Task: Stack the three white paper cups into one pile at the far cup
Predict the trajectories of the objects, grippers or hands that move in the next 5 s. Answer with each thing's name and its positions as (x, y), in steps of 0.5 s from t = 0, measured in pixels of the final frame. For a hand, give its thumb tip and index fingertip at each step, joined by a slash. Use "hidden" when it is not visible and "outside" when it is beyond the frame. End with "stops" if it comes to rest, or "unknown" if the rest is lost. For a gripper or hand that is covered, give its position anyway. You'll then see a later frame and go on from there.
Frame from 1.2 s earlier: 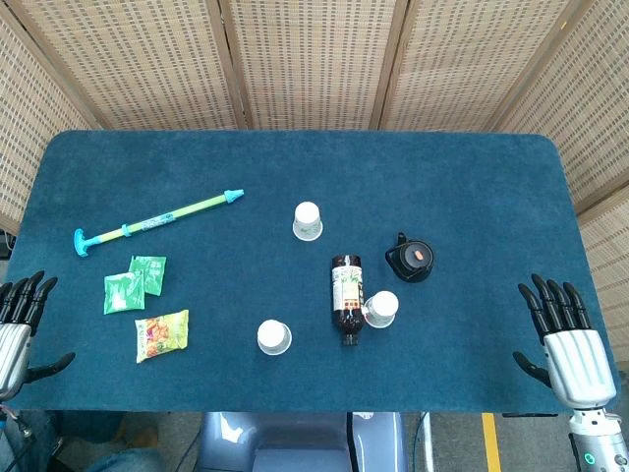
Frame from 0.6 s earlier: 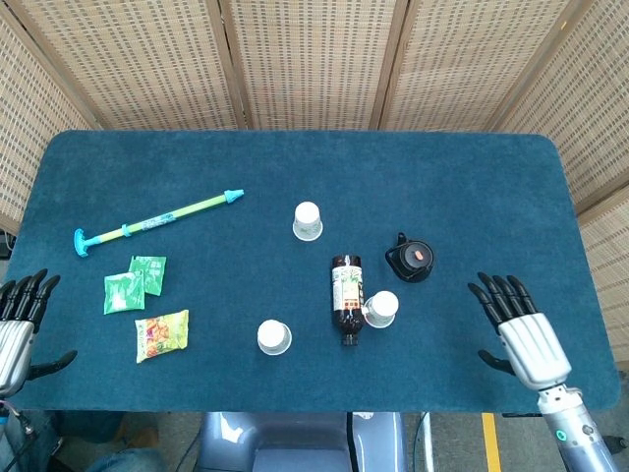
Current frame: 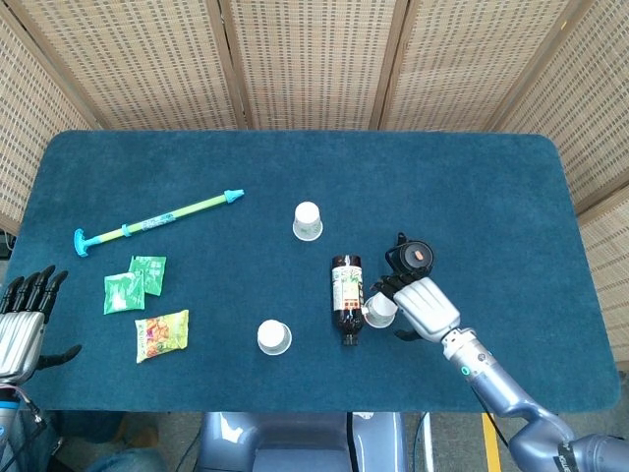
white paper cup: (380, 309) (379, 308) (368, 296) (338, 234) (309, 216) stops
dark brown bottle with white label: (347, 298) (347, 298) (331, 299) (316, 299) stops
left robot hand: (81, 347)/(67, 272) (84, 344)/(70, 270) (83, 343)/(69, 268) (81, 335)/(67, 262) (78, 330)/(61, 258) (73, 328)/(54, 256) (73, 329)/(54, 257) (82, 335)/(67, 262) (103, 336)/(99, 263) (173, 335)/(196, 277) (230, 339)/(270, 300)
right robot hand: (396, 333)/(374, 288) (383, 320)/(368, 283) (370, 306)/(358, 274) (339, 243)/(327, 211) (306, 224)/(294, 194) (302, 225)/(283, 182) (318, 226)/(290, 163) (383, 223)/(356, 158) (458, 276)/(440, 209) (501, 325)/(496, 255) (515, 337)/(519, 266)

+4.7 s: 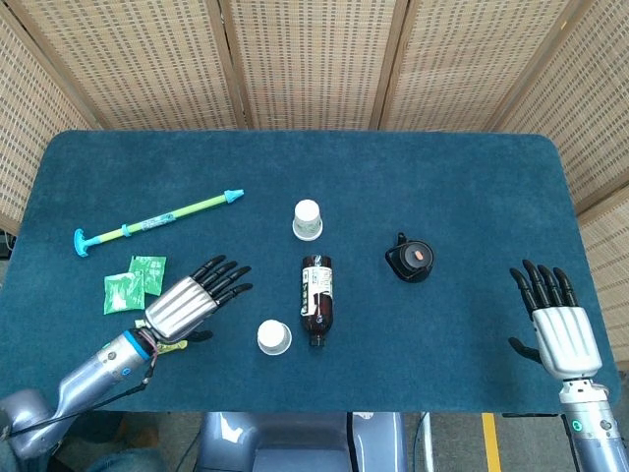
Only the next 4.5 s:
white paper cup: (274, 337) (274, 337) (274, 338) (283, 296) (293, 223) (301, 198) (305, 204) (307, 210) stops
left robot hand: (212, 334)/(252, 286) (242, 343)/(282, 309) (256, 349)/(291, 322) (267, 309)/(297, 281) (280, 236)/(300, 205) (294, 209)/(307, 178) (299, 214)/(311, 183) (305, 213)/(326, 156) (276, 207)/(297, 135) (163, 257)/(160, 184)
right robot hand: (509, 340)/(511, 269) (519, 334)/(525, 263) (522, 332)/(530, 262) (521, 332)/(530, 261) (525, 330)/(535, 259) (532, 328)/(544, 257) (536, 328)/(550, 257) (537, 327)/(551, 257) (533, 330)/(547, 258) (530, 330)/(543, 259)

